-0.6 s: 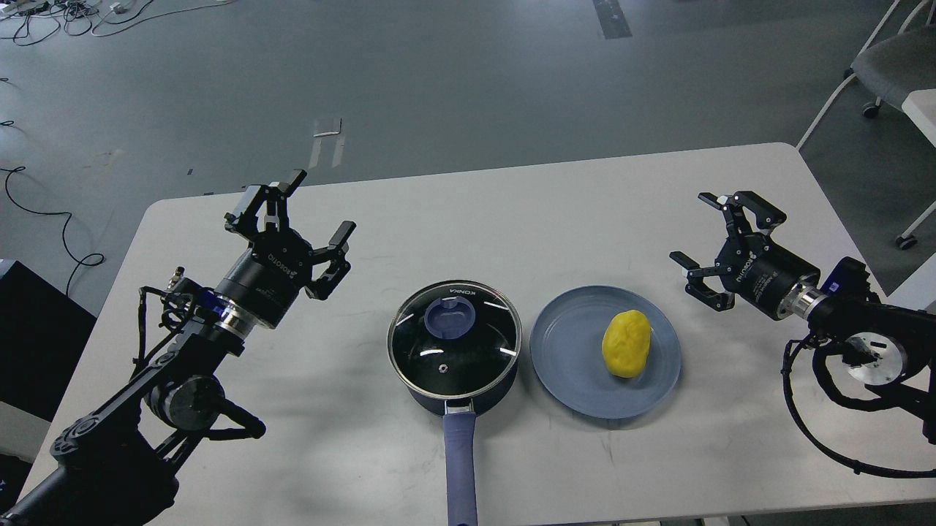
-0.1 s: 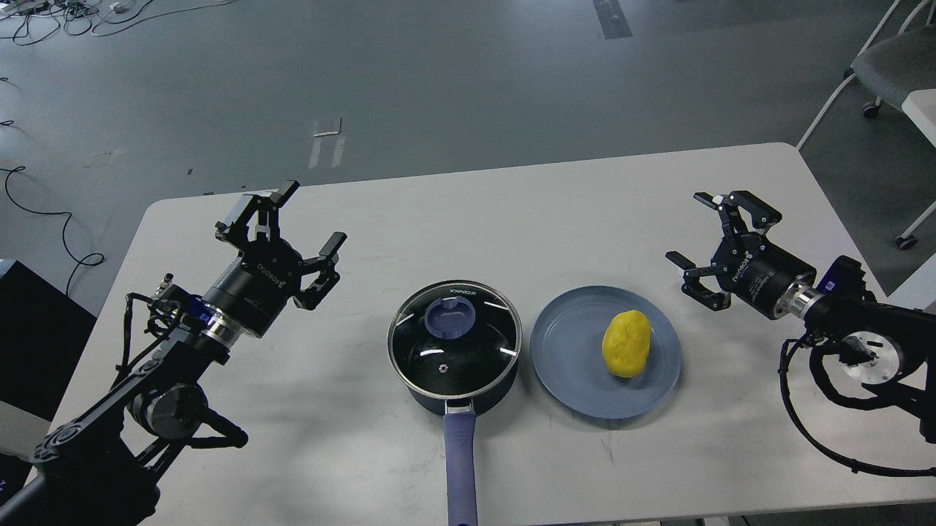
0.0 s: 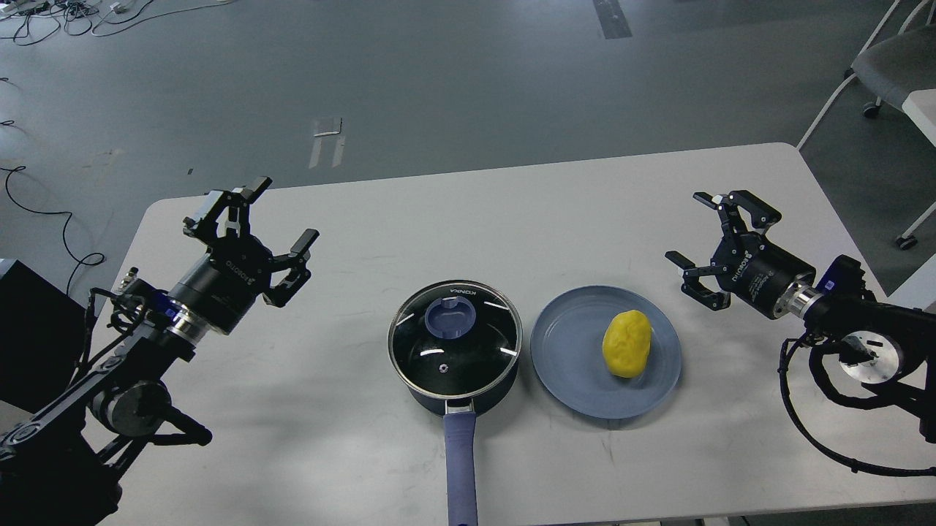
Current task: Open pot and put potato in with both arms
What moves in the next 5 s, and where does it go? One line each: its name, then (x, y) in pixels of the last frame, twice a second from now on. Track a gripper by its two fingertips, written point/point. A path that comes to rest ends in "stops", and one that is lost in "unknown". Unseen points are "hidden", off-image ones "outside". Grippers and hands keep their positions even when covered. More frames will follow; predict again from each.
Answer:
glass lid with blue knob: (455, 339) (455, 339) (455, 339) (455, 338) (456, 334) (458, 331) (376, 292) (269, 334) (269, 367) stops
robot's left gripper: (263, 175)/(311, 222) (316, 128)/(334, 173) (436, 292)/(401, 247) (476, 337)/(445, 288) (482, 341)/(453, 299) (482, 326)/(471, 309) (377, 261)/(363, 244) (283, 326)/(265, 313) (289, 356)/(255, 334) (279, 297)/(236, 281) (279, 135)/(258, 160)
robot's right gripper: (701, 193)/(672, 247) (701, 195)/(673, 249) (701, 196)/(673, 250) (703, 200)/(676, 254) (704, 204)/(676, 258) (701, 209)/(674, 262) (702, 208)/(674, 262) (700, 208)/(673, 261) (702, 209)/(675, 262) (705, 186)/(685, 242) (655, 237)/(693, 240)

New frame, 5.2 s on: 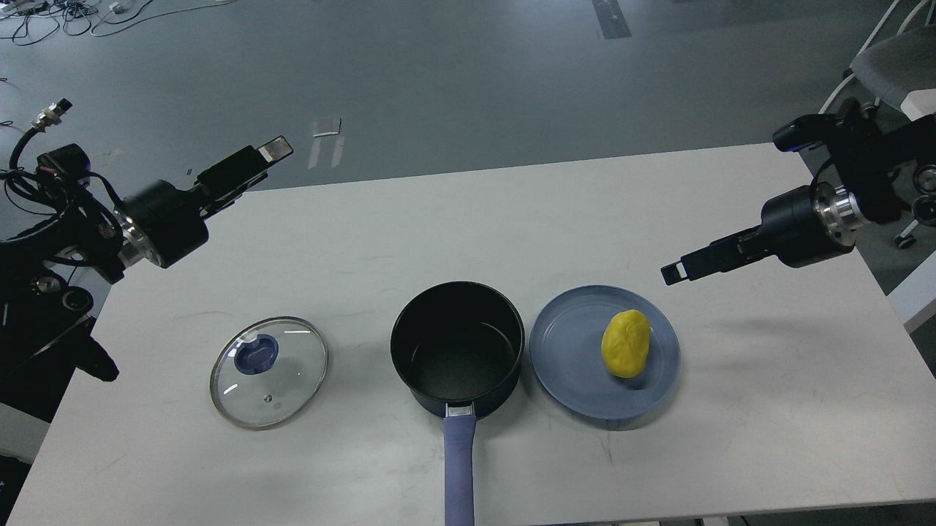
yellow potato: (626, 343) (626, 343) (626, 343) (626, 343) (626, 343) (616, 325) (515, 303) (467, 305) (474, 313) (486, 330) (493, 339)
robot's left gripper: (285, 135)/(265, 160) (298, 135)/(278, 159) (292, 135)/(273, 160) (287, 136)/(268, 161) (275, 134)/(256, 160) (273, 135)/(254, 160) (274, 135)/(255, 160) (274, 136)/(255, 161) (269, 136)/(249, 161) (269, 136)/(249, 161) (290, 141)/(281, 176)
robot's right gripper: (665, 276)/(706, 263) (636, 320)/(678, 299) (622, 335)/(666, 312) (607, 342)/(650, 318) (607, 346)/(649, 324) (613, 342)/(625, 336) (500, 267)/(514, 260) (455, 305)/(472, 298) (454, 305)/(494, 291) (437, 286)/(483, 272) (583, 51)/(598, 103)

